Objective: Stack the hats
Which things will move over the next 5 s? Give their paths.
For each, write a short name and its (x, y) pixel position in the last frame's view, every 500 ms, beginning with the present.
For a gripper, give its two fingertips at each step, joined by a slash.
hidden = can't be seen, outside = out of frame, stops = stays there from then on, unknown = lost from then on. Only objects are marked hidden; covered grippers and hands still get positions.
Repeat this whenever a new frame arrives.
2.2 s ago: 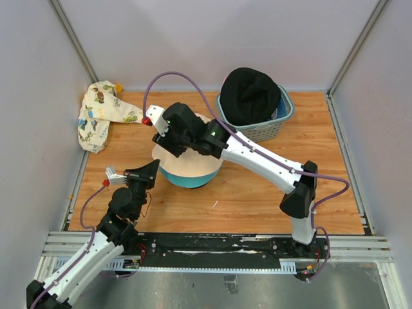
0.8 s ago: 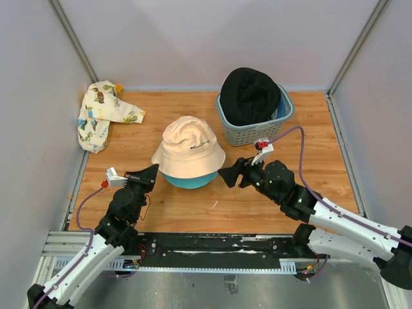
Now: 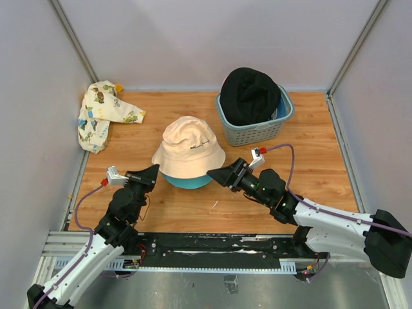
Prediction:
beige bucket hat: (188, 149) (189, 149) (189, 151) (190, 154) (190, 157) stops
robot's left gripper: (156, 164)/(156, 164) (157, 165)/(157, 165) (157, 165)/(157, 165) (158, 169)/(158, 169) (159, 171)/(159, 171) (159, 173)/(159, 173) (159, 173)/(159, 173) (156, 179)/(160, 173) (147, 173)/(152, 166) (144, 168)/(151, 161) (144, 162)/(153, 156)
robot's right gripper: (208, 171)/(216, 174) (204, 170)/(207, 172) (207, 173)/(207, 173) (205, 180)/(205, 181) (205, 182)/(205, 182) (205, 184)/(205, 184) (206, 182)/(206, 183) (209, 180)/(214, 183) (223, 171)/(232, 173) (256, 110)/(274, 112) (261, 93)/(281, 92)

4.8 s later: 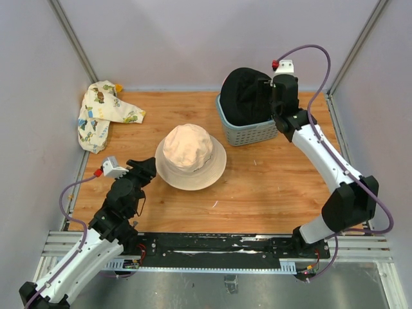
black bucket hat: (250, 97) (250, 97) (252, 94) (260, 85) (256, 86) (251, 83) (254, 85) (257, 86) stops
pink bucket hat: hidden hidden hidden (260, 89) (255, 92) (251, 89) (253, 89) stops
robot's left gripper: (144, 163)/(153, 157) (145, 162)/(154, 155) (145, 162)/(154, 155) (145, 162)/(154, 155) (146, 162)/(155, 155) (147, 162)/(156, 155) (149, 162)/(158, 156) stops
robot's right gripper: (262, 94)/(282, 94) (262, 92)/(275, 90) (269, 88)/(271, 88) (276, 68)/(278, 68) (271, 55)/(278, 54) (261, 80)/(271, 79) (250, 75)/(262, 72) (251, 76)/(267, 74) (250, 84)/(266, 81) stops

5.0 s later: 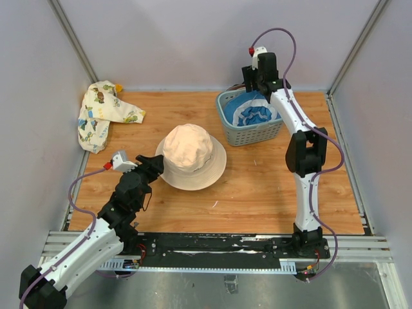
black bucket hat: (257, 88) (257, 87) (257, 87) (257, 89) (266, 103) (268, 93) (269, 83) (247, 117) (247, 123) (249, 125) (250, 125)
pink bucket hat: (254, 91) (254, 90) (254, 89) (255, 92) (263, 105) (265, 99) (266, 92) (249, 129) (250, 135) (252, 137) (253, 138)
light blue plastic basket: (254, 117) (254, 117) (254, 117) (255, 119) (260, 136) stops
blue and white hat: (254, 108) (254, 108) (254, 108) (256, 111) (261, 130) (262, 131) (262, 131) hidden (262, 131) stops
robot's right gripper: (250, 85)/(266, 80) (250, 84)/(266, 80) (248, 83)/(262, 77) (254, 85)/(255, 85) (265, 101)/(266, 101) (276, 86)/(277, 86) (284, 71)/(284, 71) (268, 100)/(269, 100) (270, 139)/(270, 139) (265, 139)/(282, 135) (255, 105)/(279, 102)

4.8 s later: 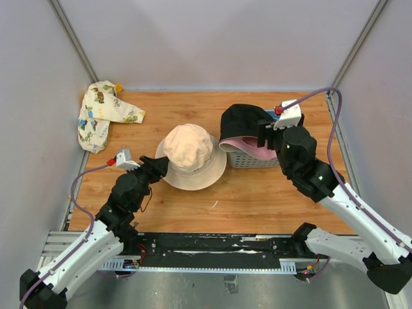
black bucket hat: (250, 125) (250, 125) (250, 125) (252, 124) (259, 119) (267, 110) (265, 111) (257, 116) (256, 118) (258, 118) (259, 118)
pink bucket hat: (253, 138) (253, 138) (253, 138) (255, 135) (261, 126) (268, 117) (266, 119) (261, 125) (260, 127) (264, 125) (267, 124)
robot's left gripper: (158, 160)/(167, 156) (158, 157)/(168, 153) (159, 157)/(168, 154) (159, 157)/(169, 154) (161, 158)/(171, 155) (162, 158)/(172, 155) (163, 157)/(173, 154) (162, 155)/(173, 152) (155, 132)/(169, 130) (211, 101)/(227, 107) (234, 99)/(249, 109)
robot's right gripper: (261, 125)/(283, 122) (250, 94)/(272, 93) (254, 109)/(258, 109) (258, 104)/(259, 104) (268, 87)/(268, 87) (276, 82)/(276, 82) (259, 95)/(260, 95) (254, 96)/(256, 96) (253, 95)/(255, 95) (278, 105)/(298, 107) (296, 123)/(313, 129)

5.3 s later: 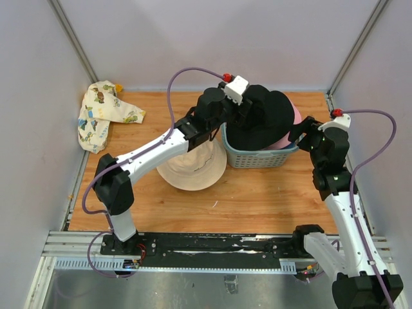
black bucket hat: (259, 118) (260, 118) (260, 118) (260, 117) (259, 115) (251, 102) (227, 99) (204, 118) (193, 141) (191, 150) (191, 151)
robot's left gripper: (233, 97)/(249, 108) (244, 99)/(244, 100) (242, 98)/(242, 98) (239, 97)/(239, 97) (238, 98)/(238, 98) (237, 82)/(237, 82) (215, 67)/(215, 67) (185, 95)/(185, 95) (181, 118)/(181, 118) (181, 132)/(181, 132) (181, 140)/(183, 140)
robot's right gripper: (293, 126)/(310, 132) (295, 127)/(310, 134) (297, 128)/(309, 136) (297, 125)/(305, 130) (293, 125)/(293, 125) (293, 127)/(293, 127) (294, 129)/(294, 129) (296, 127)/(296, 128) (298, 128)/(298, 128) (296, 124)/(304, 129) (296, 128)/(307, 135)

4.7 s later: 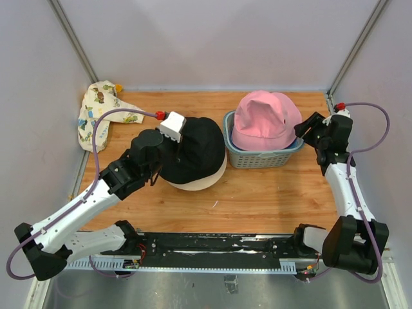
pink bucket hat: (266, 122) (266, 121) (269, 117) (275, 115) (277, 114) (277, 114) (277, 114) (279, 110) (283, 102) (286, 97) (286, 97)
light blue plastic basket: (263, 138) (263, 138) (266, 135) (271, 132) (272, 131) (272, 131) (272, 130) (272, 123) (276, 115) (279, 110) (279, 110)
blue and white hat: (263, 132) (263, 132) (266, 128) (272, 125) (273, 125) (273, 125) (273, 124) (273, 116) (277, 108) (280, 103) (280, 103)
robot's left gripper: (182, 138)/(182, 138) (176, 139)/(183, 142) (165, 136)/(184, 141) (144, 136)/(168, 137) (140, 139)/(164, 137) (133, 142)/(154, 134) (128, 143)/(146, 130) (130, 149)/(141, 135) (136, 148)/(144, 135) (142, 150)/(147, 139) (151, 153)/(154, 144)
robot's right gripper: (296, 126)/(307, 133) (294, 131)/(305, 137) (298, 135)/(303, 138) (307, 134)/(313, 137) (311, 127)/(326, 135) (264, 121)/(280, 122) (238, 140)/(247, 140) (238, 141)/(243, 142) (255, 126)/(261, 128) (238, 119)/(249, 121) (228, 121)/(234, 123)

